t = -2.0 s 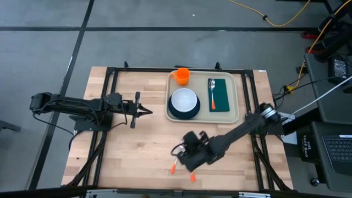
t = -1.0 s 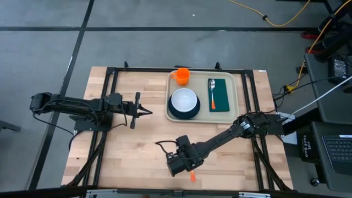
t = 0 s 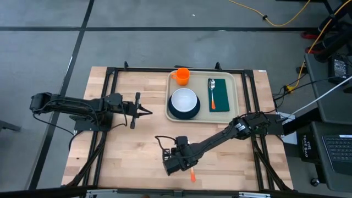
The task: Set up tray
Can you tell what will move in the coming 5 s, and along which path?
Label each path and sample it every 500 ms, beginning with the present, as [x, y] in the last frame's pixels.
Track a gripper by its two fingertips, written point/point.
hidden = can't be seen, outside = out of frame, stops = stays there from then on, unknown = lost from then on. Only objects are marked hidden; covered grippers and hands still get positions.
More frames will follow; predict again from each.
fork with orange handle: hidden hidden hidden [177, 157] [178, 157] [182, 158] [183, 158] [184, 157] [185, 155] [185, 149] [185, 145]
robot's right gripper: [176, 152]/[180, 152] [177, 154]/[181, 154] [177, 153]/[181, 154] [178, 152]/[183, 153] [182, 152]/[186, 152] [183, 152]/[185, 152] [183, 152]/[185, 152] [183, 151]/[184, 151] [181, 150]/[181, 150] [183, 143]/[183, 143] [182, 139]/[182, 139]

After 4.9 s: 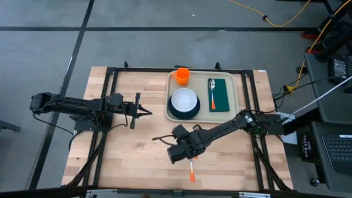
fork with orange handle: [186, 145] [181, 148] [181, 148] [190, 139] [199, 129] [206, 118] [212, 107] [218, 99] [224, 92] [225, 90] [223, 92]
robot's right gripper: [182, 139]/[183, 138] [177, 143]/[177, 143] [175, 143]/[175, 142] [184, 134]/[185, 133] [197, 124]/[197, 124] [202, 115]/[203, 115] [214, 99]/[214, 98] [224, 89]/[224, 89] [224, 87]/[224, 87] [226, 85]/[226, 85] [222, 86]/[222, 86]

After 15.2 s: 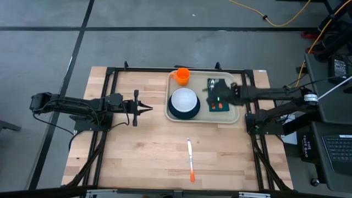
knife with orange handle: [191, 160] [191, 160] [191, 160] [191, 160] [191, 160] [191, 160] [191, 160] [191, 160] [192, 157] [193, 155] [195, 152]
robot's left gripper: [153, 108]/[153, 109] [153, 108]/[153, 109] [153, 108]/[153, 109] [157, 112]/[157, 112] [159, 120]/[159, 120] stops
robot's right gripper: [214, 93]/[218, 90] [205, 114]/[208, 110] [200, 117]/[202, 113] [198, 116]/[198, 116] [195, 134]/[195, 134] [187, 152]/[187, 152] [186, 168]/[186, 168] [190, 178]/[190, 178] [195, 178]/[195, 178] [202, 170]/[202, 170] [205, 165]/[205, 165]

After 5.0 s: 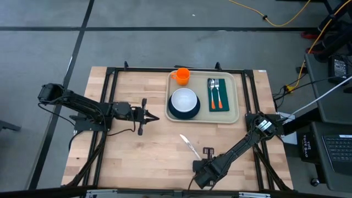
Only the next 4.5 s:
robot's left gripper: [160, 119]/[160, 119] [159, 123]/[159, 123] [159, 128]/[159, 128] [168, 135]/[168, 135] [173, 139]/[173, 139] stops
robot's right gripper: [205, 165]/[205, 165] [207, 159]/[207, 159] [205, 161]/[205, 161] [208, 156]/[208, 156] stops

